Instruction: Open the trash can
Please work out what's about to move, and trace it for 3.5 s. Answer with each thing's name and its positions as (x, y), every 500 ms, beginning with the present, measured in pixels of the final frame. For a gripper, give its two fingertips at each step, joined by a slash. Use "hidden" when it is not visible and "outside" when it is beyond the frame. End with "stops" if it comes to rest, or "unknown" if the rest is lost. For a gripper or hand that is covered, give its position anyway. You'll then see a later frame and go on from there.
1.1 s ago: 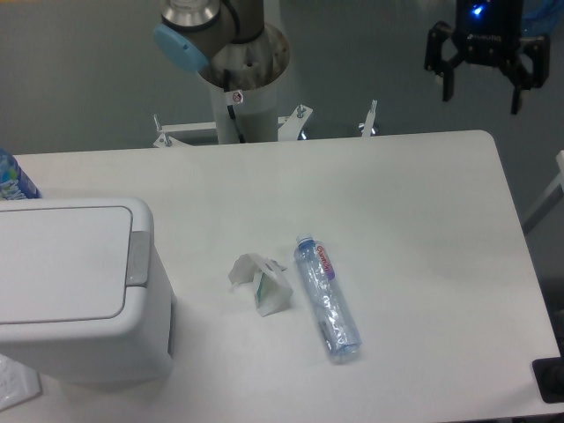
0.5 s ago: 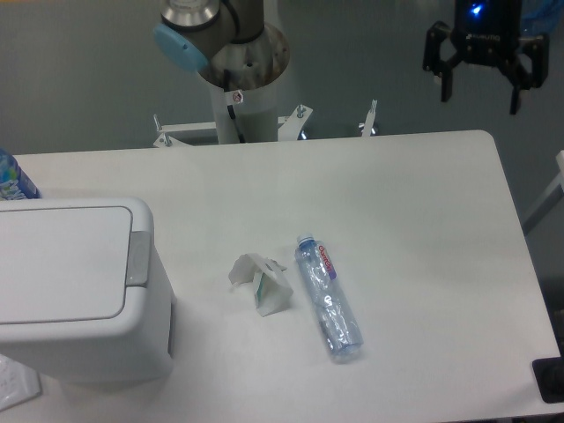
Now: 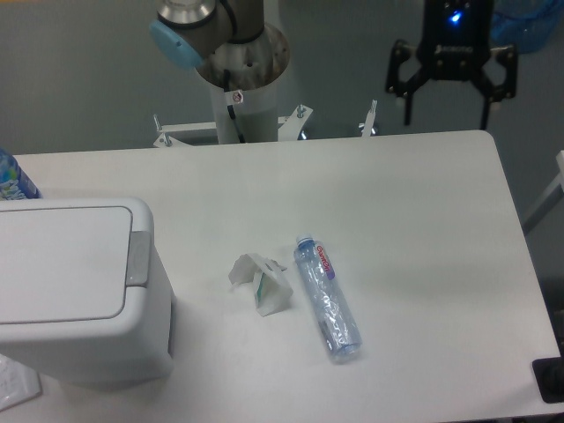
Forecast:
gripper: (483, 123)/(412, 120) (394, 179)/(322, 181) (298, 232)/(227, 226) (248, 256)/(177, 248) (225, 266)/(155, 257) (221, 270)/(152, 260) (220, 272)/(152, 262) (216, 272)/(148, 262)

